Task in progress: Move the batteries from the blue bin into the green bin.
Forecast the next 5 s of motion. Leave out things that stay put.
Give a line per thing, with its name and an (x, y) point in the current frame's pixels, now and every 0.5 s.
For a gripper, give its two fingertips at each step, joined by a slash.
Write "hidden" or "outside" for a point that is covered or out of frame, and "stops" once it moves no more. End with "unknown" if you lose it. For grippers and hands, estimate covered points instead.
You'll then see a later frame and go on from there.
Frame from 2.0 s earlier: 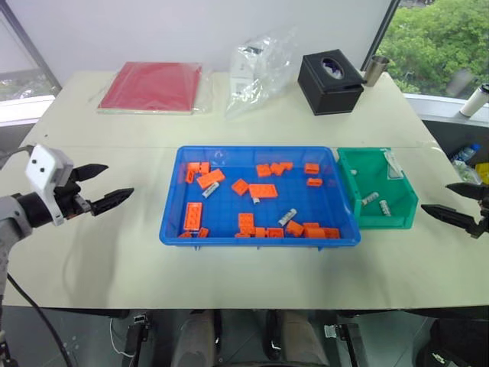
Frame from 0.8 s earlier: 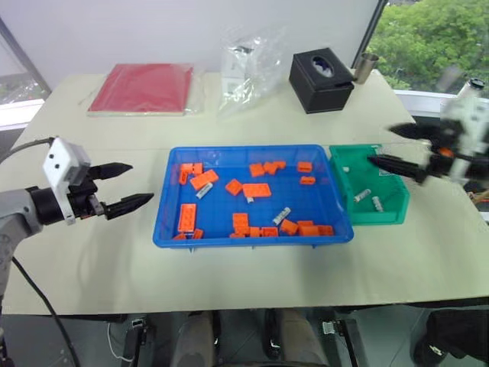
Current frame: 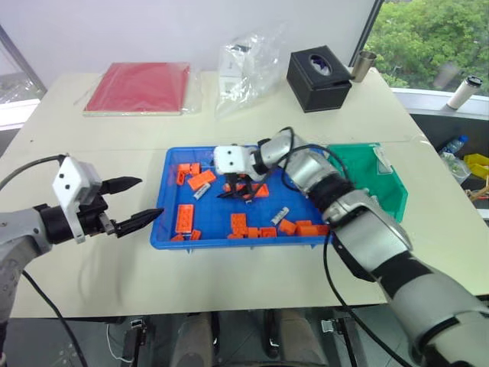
white battery: (202, 191) (203, 191) (205, 193) (209, 196) (344, 141) (371, 203) hidden hidden hidden hidden (371, 203)
white battery: (247, 194) (248, 194) (248, 194) (248, 194) (253, 195) (249, 194) (252, 194) (251, 194) (246, 189) (248, 189) (265, 180)
long orange brick: (255, 190) (257, 190) (257, 190) (257, 190) (262, 191) (258, 190) (261, 190) (259, 190) (253, 171) (229, 199) (218, 210)
left gripper: (143, 180)/(164, 209) (137, 180)/(160, 206) (137, 171)/(160, 197) (146, 171)/(168, 198) (184, 174)/(198, 206) (205, 175)/(213, 210) (211, 177)/(219, 212) (205, 176)/(215, 211) (203, 170)/(214, 205) (205, 168)/(217, 203) (211, 168)/(222, 202)
right gripper: (219, 175)/(217, 196) (206, 186)/(206, 204) (209, 189)/(208, 200) (211, 193)/(209, 199) (345, 140)/(340, 148) (390, 157)/(369, 170) (273, 164)/(264, 196) (260, 177)/(253, 204) (254, 166)/(251, 181) (256, 172)/(248, 187) (273, 174)/(265, 190)

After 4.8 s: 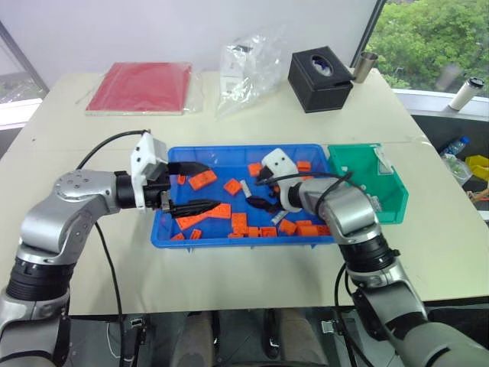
white battery: (246, 189) (295, 166) (343, 144) (358, 175) hidden hidden hidden hidden hidden hidden hidden
white battery: (280, 216) (283, 216) (286, 217) (283, 216) (283, 216) (275, 218) (272, 219) (272, 219) (286, 226) (285, 226) (282, 222)
left gripper: (210, 168)/(222, 203) (213, 167)/(224, 202) (215, 167)/(226, 202) (221, 166)/(231, 200) (217, 169)/(226, 204) (208, 169)/(219, 204) (214, 163)/(224, 198) (215, 166)/(225, 201) (200, 171)/(215, 204) (202, 167)/(217, 201) (206, 165)/(219, 200)
right gripper: (255, 180)/(246, 200) (300, 164)/(293, 175) (344, 147)/(341, 151) (370, 148)/(351, 168) (302, 185)/(303, 208) (280, 204)/(283, 212) (282, 209)/(283, 217) (264, 206)/(270, 219) (254, 197)/(275, 222) (271, 200)/(287, 226) (273, 213)/(279, 226)

